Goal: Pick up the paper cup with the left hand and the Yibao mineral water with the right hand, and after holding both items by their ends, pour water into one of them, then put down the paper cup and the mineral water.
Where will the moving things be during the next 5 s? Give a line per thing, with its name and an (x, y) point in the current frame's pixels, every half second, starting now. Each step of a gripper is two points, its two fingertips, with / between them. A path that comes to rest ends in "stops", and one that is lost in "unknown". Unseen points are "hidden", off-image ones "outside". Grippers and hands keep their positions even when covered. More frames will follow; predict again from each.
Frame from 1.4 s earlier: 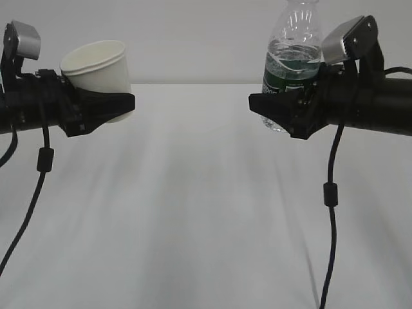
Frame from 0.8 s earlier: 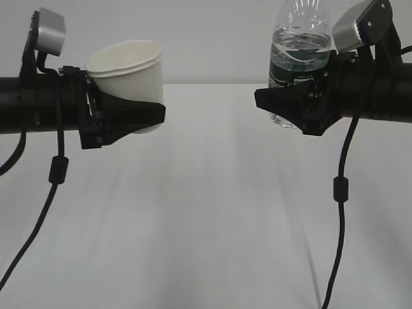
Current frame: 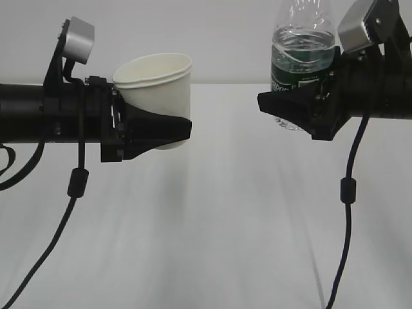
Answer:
white paper cup: (156, 100) (165, 108) (174, 116) (185, 124) (192, 128) (192, 127) (192, 127) (200, 131) (212, 142) (217, 147) (216, 148)
clear water bottle with green label: (303, 61) (302, 66) (302, 71) (301, 71) (300, 68) (292, 67) (280, 66) (279, 61) (280, 64) (279, 68) (279, 71)
robot's left gripper: (178, 109)/(188, 126) (191, 124)/(198, 144) (196, 129)/(204, 150) (208, 137)/(217, 159) (209, 137)/(218, 158) (209, 136)/(218, 158) (210, 136)/(219, 158) (211, 136)/(220, 158) (231, 153)/(240, 178) (231, 152)/(242, 176) (231, 157)/(241, 181)
robot's right gripper: (261, 101)/(277, 78) (263, 108)/(279, 84) (265, 114)/(280, 89) (269, 123)/(283, 96) (270, 113)/(282, 84) (260, 118)/(270, 88) (257, 114)/(267, 83) (261, 110)/(269, 77) (263, 114)/(270, 79) (266, 115)/(269, 78) (267, 116)/(268, 77)

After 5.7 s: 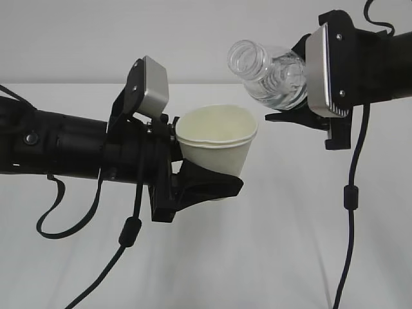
white paper cup: (216, 150) (230, 163) (232, 163) (231, 155) stops
clear water bottle with green label: (279, 77) (280, 78) (283, 77) (285, 81) (287, 83) (288, 85) (289, 86) (290, 88) stops
robot's left gripper: (228, 156)/(237, 182) (243, 170)/(252, 199) (243, 169)/(252, 198) (240, 160)/(252, 186) stops
robot's right gripper: (269, 116)/(267, 77) (271, 114)/(268, 75) (278, 109)/(275, 70) (279, 108)/(275, 70) (284, 105)/(279, 67) (285, 105)/(279, 67) (287, 103)/(280, 66) (288, 103)/(280, 66) (289, 102)/(280, 66) stops

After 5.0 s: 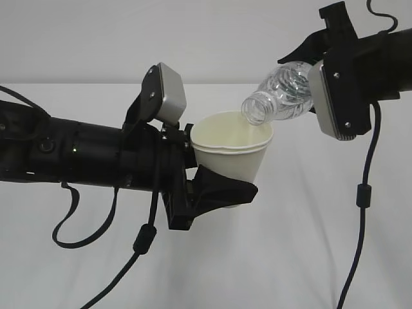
clear water bottle with green label: (292, 89) (292, 82) (292, 82) (292, 83) (292, 83) (292, 83) (292, 83) (292, 83) (292, 76) stops
robot's left gripper: (240, 162)/(251, 189) (241, 163)/(252, 189) (241, 163)/(252, 190) (241, 164)/(252, 191) (240, 164)/(251, 191) (237, 165)/(248, 192) (236, 168)/(247, 196) stops
robot's right gripper: (291, 101)/(282, 65) (291, 93)/(282, 56) (291, 92)/(282, 57) (292, 92)/(282, 57) (292, 92)/(282, 57) (292, 92)/(282, 57) (292, 92)/(282, 56) (292, 92)/(282, 56) (292, 85)/(282, 49) stops

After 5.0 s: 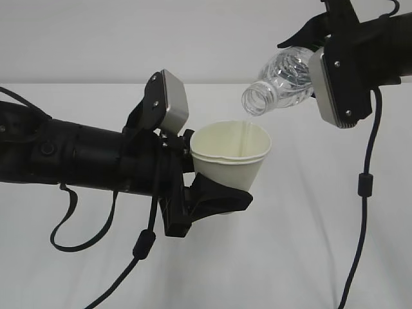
robot's right gripper: (292, 85)/(282, 49) (292, 85)/(282, 49) (292, 85)/(282, 49) (292, 85)/(282, 49) (292, 85)/(282, 49) (292, 85)/(282, 49) (292, 85)/(282, 49) (291, 85)/(281, 50) (291, 85)/(281, 50) (291, 81)/(280, 45) (290, 75)/(279, 39)

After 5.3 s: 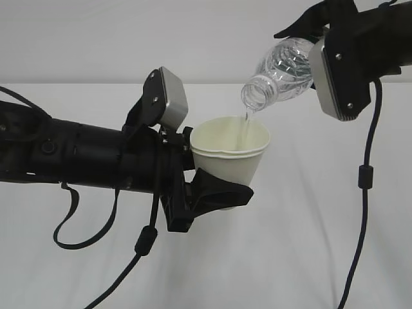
white paper cup: (229, 161) (229, 161) (229, 161) (230, 161) (230, 163) (231, 170) (232, 175) (235, 170) (236, 171) stops
clear water bottle with green label: (290, 67) (290, 67) (290, 67) (290, 67) (290, 67) (289, 67) (286, 69) (282, 70) stops
robot's left gripper: (236, 166)/(247, 192) (236, 166)/(247, 192) (236, 166)/(247, 192) (237, 166)/(248, 192) (238, 169)/(248, 196) (237, 180)/(246, 207) (239, 178)/(250, 204) (242, 176)/(253, 201) (245, 177)/(255, 203) stops
robot's right gripper: (290, 76)/(279, 39) (290, 76)/(279, 39) (290, 76)/(279, 39) (290, 75)/(279, 39) (290, 75)/(279, 39) (290, 75)/(279, 39) (285, 76)/(274, 40) (281, 77)/(269, 41) (281, 77)/(270, 41) stops

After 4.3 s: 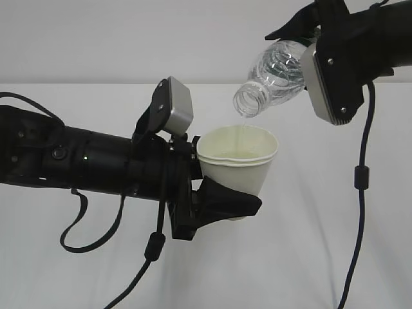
white paper cup: (236, 171) (237, 172) (237, 173) (237, 173) (237, 173) (236, 170) (236, 163) stops
clear water bottle with green label: (283, 70) (283, 71) (283, 71) (283, 71) (283, 71) (283, 70) (281, 68) (279, 61) (277, 47) (275, 37) (275, 29)
robot's left gripper: (246, 177)/(255, 203) (246, 178)/(255, 204) (246, 179)/(255, 206) (246, 179)/(255, 206) (246, 179)/(255, 206) (246, 177)/(256, 204) (246, 169)/(256, 195) stops
robot's right gripper: (282, 76)/(270, 40) (283, 75)/(271, 40) (284, 75)/(272, 40) (284, 75)/(272, 40) (284, 75)/(272, 40) (284, 75)/(272, 40) (281, 77)/(270, 41) (279, 78)/(272, 40) (276, 79)/(274, 40) (270, 80)/(275, 43) (266, 75)/(273, 38)

